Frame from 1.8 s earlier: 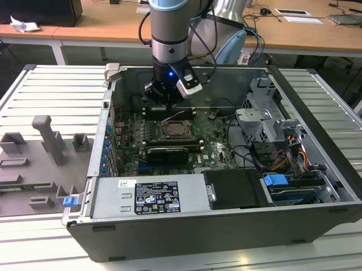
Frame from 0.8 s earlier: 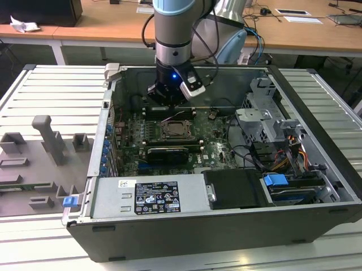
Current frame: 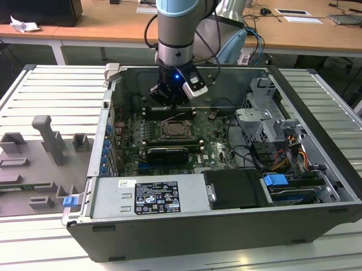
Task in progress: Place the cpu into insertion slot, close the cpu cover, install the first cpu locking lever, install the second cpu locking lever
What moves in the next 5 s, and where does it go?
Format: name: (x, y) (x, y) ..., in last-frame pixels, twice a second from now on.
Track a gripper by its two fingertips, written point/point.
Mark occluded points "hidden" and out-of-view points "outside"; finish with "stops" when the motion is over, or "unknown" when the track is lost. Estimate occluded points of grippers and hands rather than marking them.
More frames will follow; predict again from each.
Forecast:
gripper: (173, 116)/(173, 116) (177, 117)/(176, 117) (179, 117)/(179, 117) (181, 119)/(180, 119) stops

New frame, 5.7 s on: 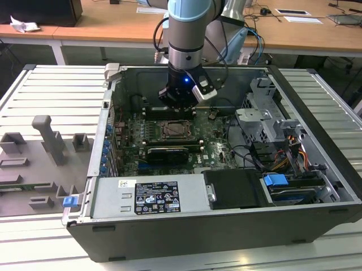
gripper: (181, 119)/(181, 119) (181, 120)/(181, 120) (181, 120)/(181, 120) (181, 121)/(181, 121) (181, 122)/(181, 122) (182, 121)/(181, 121) (182, 117)/(182, 117) (182, 118)/(182, 118) (183, 121)/(183, 121) (183, 123)/(183, 123) (184, 128)/(184, 128)

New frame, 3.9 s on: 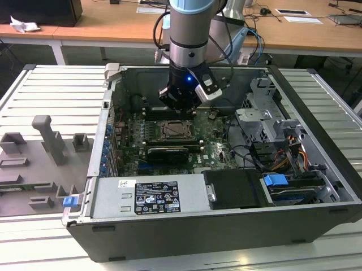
gripper: (183, 120)/(182, 120) (183, 123)/(183, 123) (184, 127)/(184, 127) (184, 131)/(184, 131) (185, 133)/(184, 133) (185, 134)/(184, 134) (185, 134)/(184, 134) (185, 134)/(184, 134) (182, 134)/(182, 134) (179, 134)/(179, 134) (176, 135)/(176, 135)

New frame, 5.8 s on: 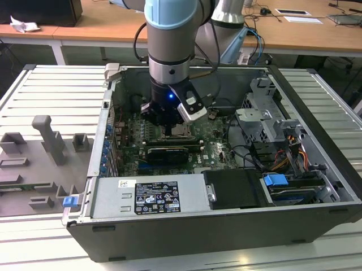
gripper: (169, 136)/(168, 136) (168, 139)/(168, 139) (167, 140)/(167, 140) (164, 140)/(164, 140) (163, 140)/(163, 140) (163, 142)/(163, 142) stops

